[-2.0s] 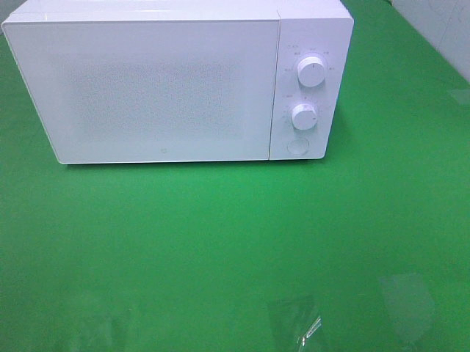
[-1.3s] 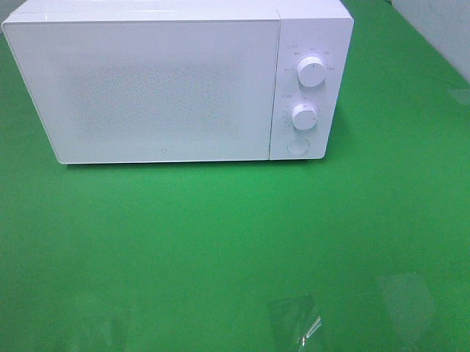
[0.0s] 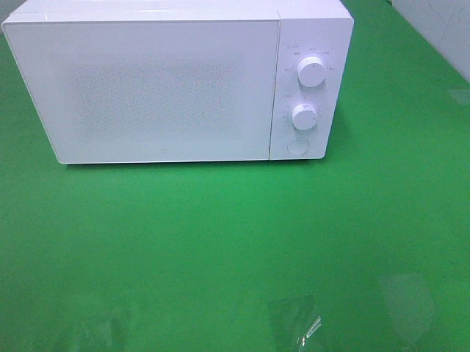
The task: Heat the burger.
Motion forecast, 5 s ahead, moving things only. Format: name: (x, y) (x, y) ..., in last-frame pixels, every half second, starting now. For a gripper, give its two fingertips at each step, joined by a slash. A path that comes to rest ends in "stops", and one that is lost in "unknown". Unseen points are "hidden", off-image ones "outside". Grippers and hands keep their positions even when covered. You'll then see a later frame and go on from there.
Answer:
black robot gripper: outside outside (435, 65)/(438, 60) (388, 79)/(393, 75) (335, 105)/(340, 103) (310, 122)/(316, 120) (303, 127)/(309, 123) (325, 155)/(327, 159) (319, 172)/(321, 177) (314, 167)/(316, 172) (302, 153)/(303, 158)

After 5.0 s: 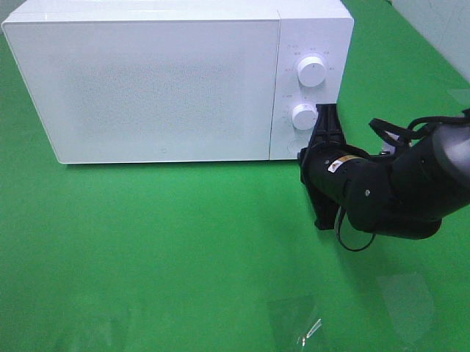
white microwave door: (150, 92) (150, 92) (150, 92) (150, 92) (150, 93) (144, 104) (117, 140) (92, 159) stops
black robot gripper: (302, 153)/(303, 158) (303, 149)/(304, 153) (300, 147)/(302, 151) (298, 145)/(299, 150) (296, 143)/(297, 148) (295, 142)/(296, 147) (295, 142)/(296, 147) (295, 142)/(296, 146) (293, 138)/(294, 143) (282, 145)/(284, 149) (284, 170)/(286, 173)

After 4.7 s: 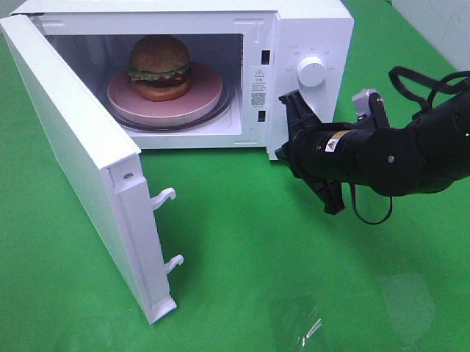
black robot gripper: (278, 151)/(280, 155) (289, 183)/(291, 186) (308, 203)/(311, 206) (315, 200)/(318, 205) (302, 182)/(311, 199) (285, 162)/(301, 192) (261, 144)/(279, 181) (225, 128)/(239, 162) (199, 121)/(209, 153) (190, 120)/(198, 152) (188, 120)/(195, 152)

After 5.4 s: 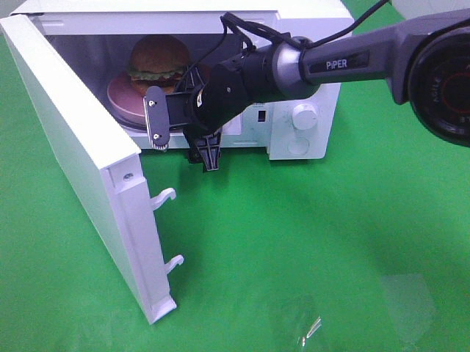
pink plate: (164, 94) (164, 94) (178, 98) (177, 108) (177, 118) (178, 126) (190, 124) (219, 128) (255, 149) (292, 173) (368, 171)
burger with lettuce: (159, 67) (159, 67) (177, 69) (173, 79) (170, 88) (167, 92) (182, 87) (212, 88) (243, 105) (274, 125) (362, 126)
black robot gripper: (185, 121)/(192, 155) (187, 122)/(189, 133) (187, 123)/(189, 133) (197, 129)/(199, 139) (207, 136)/(209, 145) (219, 140)/(221, 149) (238, 138)/(240, 148) (270, 148)/(272, 157) (301, 182)/(307, 193) (332, 221)/(342, 235) (413, 218)/(421, 231)

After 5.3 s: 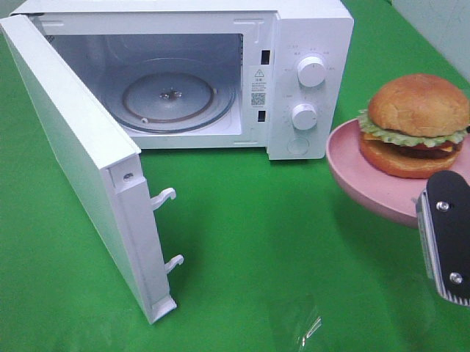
pink plate: (413, 169) (466, 171) hidden hidden hidden hidden hidden hidden (469, 258) stops
black robot gripper: (461, 216)/(469, 228) outside outside outside outside outside outside outside (466, 248)/(426, 268) (469, 247)/(446, 276) (449, 246)/(463, 266)

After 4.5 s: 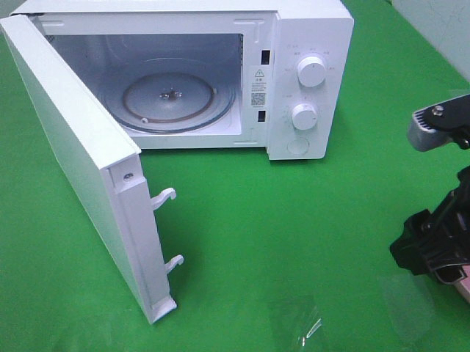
black robot gripper: (469, 247)/(446, 276) (449, 246)/(463, 266) outside outside outside outside outside outside outside outside outside

